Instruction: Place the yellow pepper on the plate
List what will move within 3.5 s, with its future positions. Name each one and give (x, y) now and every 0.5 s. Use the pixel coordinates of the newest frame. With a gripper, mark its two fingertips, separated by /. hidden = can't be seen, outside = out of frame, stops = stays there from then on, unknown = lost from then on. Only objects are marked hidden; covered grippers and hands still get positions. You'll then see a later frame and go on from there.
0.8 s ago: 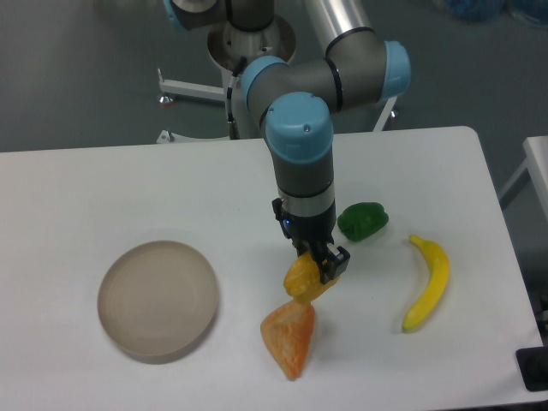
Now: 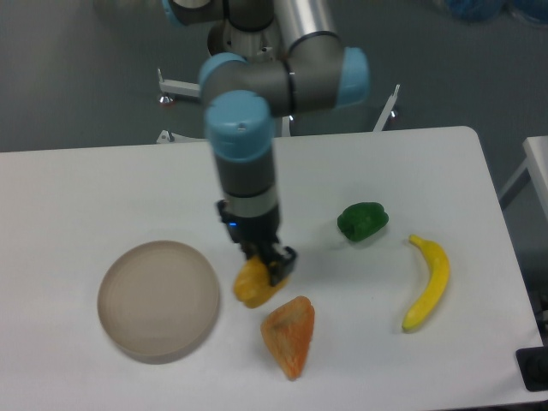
yellow pepper: (258, 281) (193, 279) (169, 287) (161, 295) stops
gripper: (276, 279)/(260, 266) (196, 273)/(179, 263) (178, 281)/(158, 276) (171, 288)/(151, 284) (171, 290)/(151, 285) (174, 291)/(149, 284) (181, 290)/(138, 278) (228, 289)/(182, 275)

